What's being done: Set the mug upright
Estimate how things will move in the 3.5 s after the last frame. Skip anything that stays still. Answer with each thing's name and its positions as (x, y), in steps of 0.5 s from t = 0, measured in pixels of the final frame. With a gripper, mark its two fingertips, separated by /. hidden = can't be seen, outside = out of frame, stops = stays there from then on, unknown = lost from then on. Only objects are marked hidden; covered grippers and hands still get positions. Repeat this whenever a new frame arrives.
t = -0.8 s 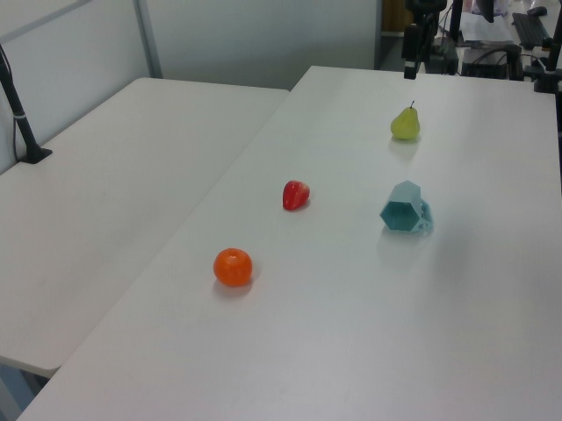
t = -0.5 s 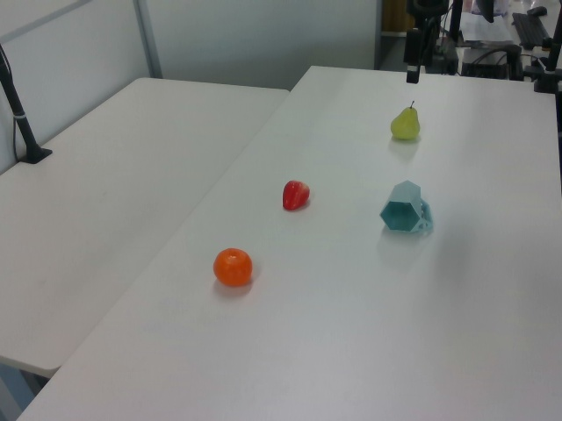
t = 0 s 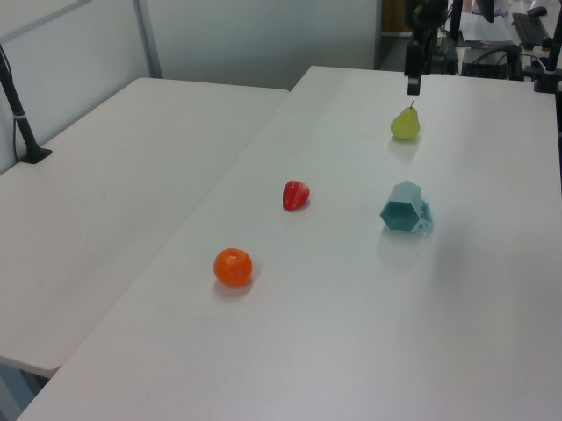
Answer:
teal hexagonal mug: (406, 209) (406, 209) (406, 209) (405, 209) (404, 190) (390, 191) (378, 212) (378, 215)
gripper: (425, 75)/(414, 94) (417, 122)/(411, 155) (409, 172)/(404, 212) (407, 184)/(404, 212) (404, 176)/(403, 178) (390, 172)/(390, 173) (375, 200)/(375, 202) (389, 166)/(389, 184)

